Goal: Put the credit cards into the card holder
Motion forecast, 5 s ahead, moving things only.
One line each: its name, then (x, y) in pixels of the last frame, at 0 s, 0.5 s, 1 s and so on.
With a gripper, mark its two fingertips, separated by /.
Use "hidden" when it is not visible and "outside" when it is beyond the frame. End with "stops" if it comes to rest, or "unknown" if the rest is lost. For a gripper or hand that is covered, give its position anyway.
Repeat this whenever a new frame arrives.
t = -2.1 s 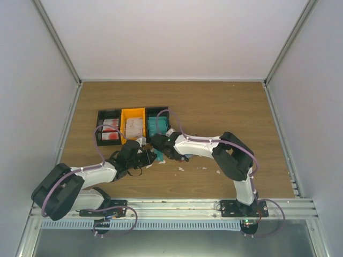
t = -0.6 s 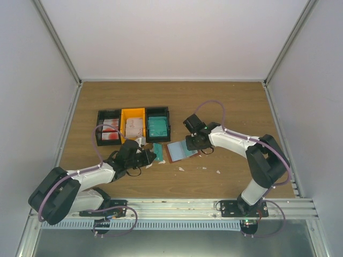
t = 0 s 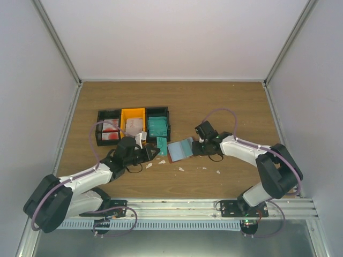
teal credit card: (162, 147) (172, 150) (177, 149) (178, 149) (179, 149) (179, 149) (179, 149) (180, 149) (182, 149) (185, 149) (187, 149)
robot's left gripper: (159, 150)/(159, 150) (169, 154)/(169, 154) (174, 150)/(174, 150) (175, 153)/(175, 153) (178, 150)/(178, 150) (178, 153)/(178, 153) (176, 153)/(176, 153) (177, 154)/(177, 154) (180, 152)/(180, 152) (183, 152)/(183, 152) (186, 152)/(186, 152)
robot's right gripper: (193, 150)/(202, 150) (192, 155)/(198, 155) (194, 152)/(201, 152) (194, 154)/(201, 154) (194, 154)/(199, 154) stops

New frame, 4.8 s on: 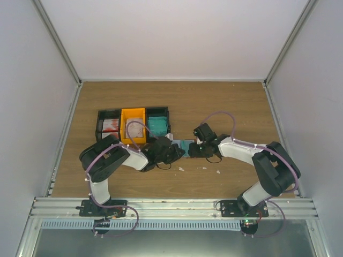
white credit card with pink pattern: (134, 127) (134, 127) (134, 127) (134, 127) hidden (134, 127) (134, 127) (143, 128) (148, 128) stops
black and yellow three-bin card tray: (133, 126) (133, 126) (133, 126) (133, 126) (133, 126) (133, 126) (133, 126) (142, 126) (147, 126) stops
robot's left gripper: (184, 152)/(185, 152) (187, 152)/(187, 152) (182, 154)/(189, 152) (171, 152)/(183, 152) (158, 127)/(171, 130) (137, 121)/(149, 122) (135, 130)/(141, 129) (145, 129)/(152, 129) (152, 123)/(158, 126) (148, 126)/(155, 130) (148, 128)/(154, 132)
robot's right gripper: (188, 153)/(197, 153) (188, 153)/(197, 153) (191, 149)/(201, 149) (193, 144)/(205, 144) (193, 139)/(204, 139) (184, 136)/(195, 136) (181, 136)/(192, 136) (183, 136)/(194, 135) (185, 136)/(197, 135) (182, 135)/(193, 134) (182, 136)/(193, 135)

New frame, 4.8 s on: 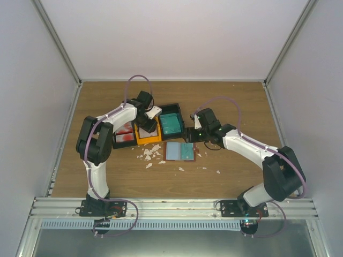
white credit card with pink pattern: (148, 128) (148, 128) (148, 129) (149, 132) (149, 132) (149, 132) (149, 132) (149, 134) (157, 115) (167, 111) (171, 112)
robot's left gripper: (148, 126)/(154, 130) (148, 128)/(154, 132) (150, 130)/(155, 133) (152, 134)/(156, 137) (153, 140)/(156, 143) (151, 136)/(159, 143) (153, 141)/(156, 144) (151, 133)/(152, 133) (155, 113)/(155, 113) (164, 106)/(164, 106) (167, 107)/(167, 107)
robot's right gripper: (182, 136)/(193, 134) (181, 136)/(192, 135) (180, 135)/(191, 134) (181, 132)/(191, 131) (181, 131)/(192, 130) (181, 131)/(192, 130) (181, 131)/(191, 130) (181, 131)/(192, 130) (181, 110)/(193, 109) (180, 113)/(185, 112) (178, 115)/(179, 115)

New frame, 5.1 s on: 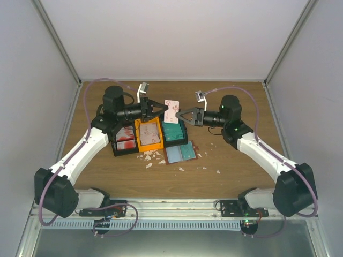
teal credit card: (188, 151) (188, 151) (188, 151) (188, 151) (187, 151) (187, 150) (186, 150) (186, 149) (187, 150) (190, 152) (195, 154)
white credit card with pink pattern: (171, 112) (174, 114) (184, 126) (191, 138) (192, 145) (188, 150) (184, 151) (182, 151) (182, 151) (182, 152) (183, 156)
brown card holder with clear sleeves: (181, 153) (181, 153) (181, 153) (181, 153) (180, 152) (180, 152) (179, 151) (178, 150) (180, 151) (183, 153) (188, 157)
black and yellow three-bin card tray: (150, 132) (150, 132) (150, 132) (149, 131) (148, 127) (148, 123) stops
robot's left gripper: (167, 108)/(167, 108) (168, 113)/(170, 111) (161, 131)/(169, 130) (148, 156)/(161, 156) (146, 147)/(159, 148) (152, 140)/(165, 141) (158, 152)/(166, 151) (161, 154)/(165, 154) (162, 154)/(165, 154) (168, 157)/(168, 157) (172, 162)/(172, 162)
robot's right gripper: (176, 115)/(177, 115) (177, 116)/(177, 116) (187, 127)/(187, 127) (194, 142)/(194, 142) (195, 147)/(196, 147) (189, 151)/(189, 151) (185, 153)/(185, 153) (186, 151)/(186, 151) (183, 150)/(183, 150) (184, 152)/(184, 152) (186, 156)/(186, 156)

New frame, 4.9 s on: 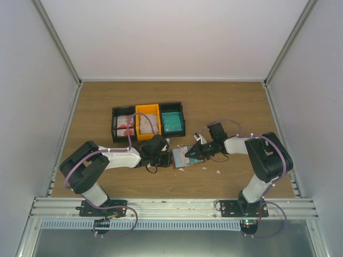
robot's left gripper: (172, 162)/(172, 162) (173, 163)/(173, 163) (175, 163)/(175, 163) (175, 163)/(175, 163) (175, 163)/(175, 163) (169, 158)/(169, 158) (168, 157)/(170, 157) (162, 152)/(166, 152) (171, 155)/(175, 155) (172, 159)/(177, 158) (173, 161)/(177, 160)
robot's right gripper: (186, 156)/(186, 156) (185, 157)/(185, 158) (185, 153)/(192, 154) (184, 157)/(192, 157) (180, 157)/(189, 156) (183, 154)/(193, 152) (182, 161)/(191, 159) (171, 159)/(180, 158) (183, 159)/(186, 159) (187, 162)/(189, 162) (187, 162)/(189, 162)

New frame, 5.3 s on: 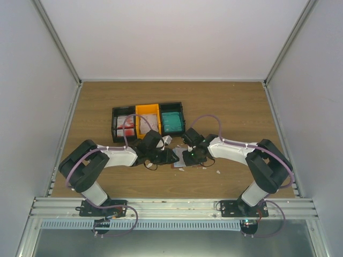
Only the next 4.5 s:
white credit card with pink pattern: (181, 157) (186, 156) (192, 156) (195, 156) stops
black and yellow three-bin card tray: (148, 122) (148, 122) (148, 122) (148, 122) (148, 122) (148, 122) (150, 122) (159, 122) (165, 122) (165, 122)
robot's left gripper: (174, 160)/(179, 160) (180, 159)/(184, 159) (193, 152)/(198, 153) (180, 119)/(187, 123) (136, 105)/(143, 109) (125, 119)/(129, 120) (129, 124)/(134, 126) (138, 126)/(144, 130) (142, 128)/(148, 132) (143, 130)/(148, 135)
robot's right gripper: (187, 162)/(188, 162) (189, 159)/(190, 159) (205, 141)/(211, 142) (203, 135)/(210, 135) (196, 135)/(203, 135) (193, 138)/(201, 138) (188, 133)/(196, 133) (189, 126)/(195, 126) (197, 122)/(205, 122) (187, 129)/(196, 128)

